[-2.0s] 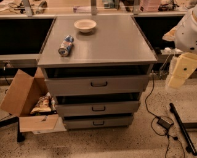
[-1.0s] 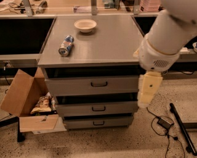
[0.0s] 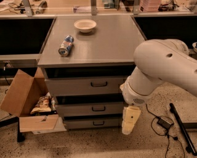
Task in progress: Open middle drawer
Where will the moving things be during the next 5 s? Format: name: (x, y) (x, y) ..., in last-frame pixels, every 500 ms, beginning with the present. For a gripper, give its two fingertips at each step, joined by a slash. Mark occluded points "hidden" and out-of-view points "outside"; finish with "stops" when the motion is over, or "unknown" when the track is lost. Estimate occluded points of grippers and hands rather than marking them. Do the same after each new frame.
robot gripper: (120, 87)/(126, 133) (126, 98)/(133, 140) (131, 112)/(140, 148) (131, 114)/(140, 149) (129, 111)/(139, 145) (125, 106)/(137, 138) (123, 102)/(134, 131) (123, 100)/(132, 128) (122, 98)/(129, 125) (121, 98)/(126, 122) (119, 100)/(122, 118)

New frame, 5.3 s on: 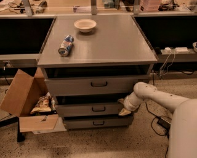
grey drawer with black handle: (97, 96) (98, 100) (98, 102) stops
robot gripper: (118, 101)/(119, 114) (118, 105)/(119, 111) (118, 108)/(119, 114) (118, 108)/(119, 114) (117, 105)/(120, 118) (117, 101)/(123, 124) (117, 102)/(125, 128) (118, 104)/(126, 129) (118, 107)/(125, 130) (117, 109)/(122, 126) (118, 109)/(120, 120)

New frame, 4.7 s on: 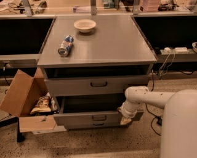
grey drawer with black handle: (98, 103) (98, 104) (98, 106) (98, 107) (98, 109) (98, 110) (98, 111) (98, 112) (99, 113) (99, 114) (99, 115)
robot gripper: (117, 109)/(121, 124) (118, 110)/(120, 121) (118, 111)/(121, 123) (118, 114)/(121, 123) (119, 116)/(121, 123) (119, 118)/(121, 125) (119, 119)/(121, 126) (119, 120)/(121, 127) (119, 121)/(121, 128) (119, 123)/(120, 130) (119, 124)/(120, 131)

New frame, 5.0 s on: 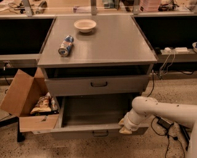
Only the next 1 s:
robot gripper: (119, 124)/(120, 131) (119, 127)/(120, 134) (119, 128)/(120, 135)

